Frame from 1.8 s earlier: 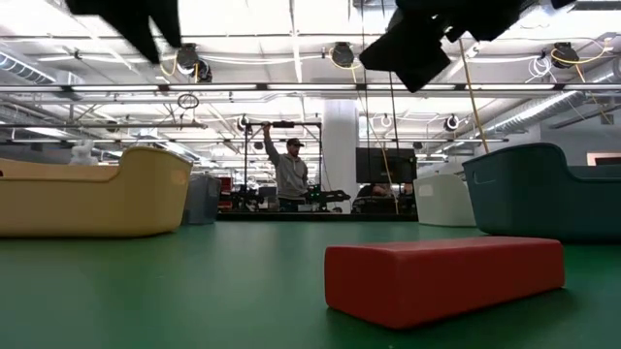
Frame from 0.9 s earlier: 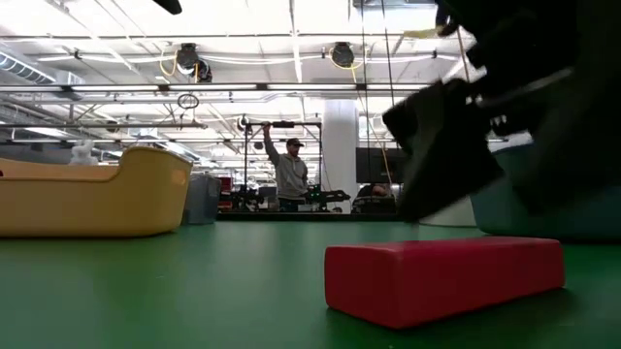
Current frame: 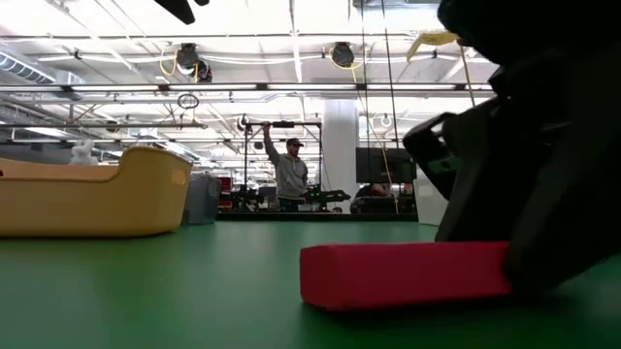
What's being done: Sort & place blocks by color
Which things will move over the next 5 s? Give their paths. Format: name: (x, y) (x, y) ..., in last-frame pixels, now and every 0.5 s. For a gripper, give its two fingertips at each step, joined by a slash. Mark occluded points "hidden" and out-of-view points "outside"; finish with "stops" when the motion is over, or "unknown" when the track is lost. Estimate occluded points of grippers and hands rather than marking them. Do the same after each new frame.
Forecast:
red rectangular block: (429, 274) (437, 25) (509, 77) (533, 115) (551, 142) hidden hidden hidden hidden hidden hidden
robot's left gripper: (193, 24)/(205, 7) (189, 21)/(201, 2) (182, 17)/outside (196, 4)/outside outside outside outside outside stops
robot's right gripper: (496, 308)/(457, 298) (464, 62)/(442, 80) (526, 85)/(511, 91) (567, 129)/(553, 134) (575, 151)/(556, 157) (578, 123)/(542, 140) outside/(484, 26) outside outside outside outside/(505, 8)

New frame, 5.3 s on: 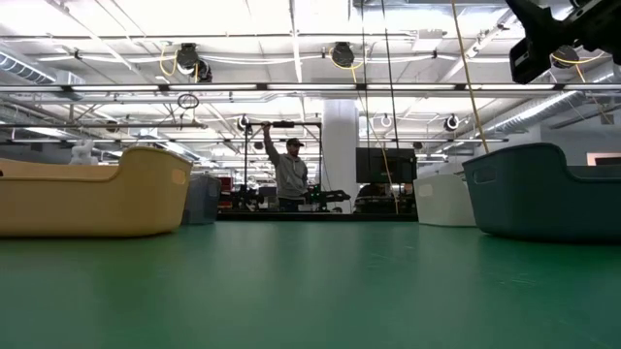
robot's left gripper: outside outside outside outside outside (266, 50)/(273, 34) (235, 74)/(236, 64) (192, 97)/(192, 82) (179, 100)/(173, 78) (178, 103)/(169, 81) (177, 108)/(169, 87)
robot's right gripper: outside/(508, 7) (546, 7)/(505, 42) (546, 64)/(509, 94) (545, 62)/(509, 94) (545, 62)/(509, 94) (545, 62)/(509, 94) (545, 63)/(509, 95) (544, 72)/(509, 102) stops

